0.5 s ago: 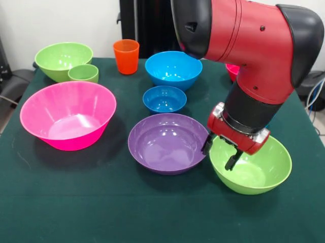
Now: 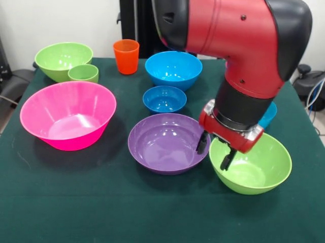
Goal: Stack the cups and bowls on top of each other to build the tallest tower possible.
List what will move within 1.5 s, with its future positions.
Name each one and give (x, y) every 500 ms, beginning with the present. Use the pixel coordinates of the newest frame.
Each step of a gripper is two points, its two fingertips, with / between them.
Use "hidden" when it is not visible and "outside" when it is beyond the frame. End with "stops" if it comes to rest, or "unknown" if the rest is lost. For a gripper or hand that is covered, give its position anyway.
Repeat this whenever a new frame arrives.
gripper: (223, 167)/(205, 155) (219, 163)/(200, 150) (224, 150)/(205, 137) (214, 148)/(195, 135)

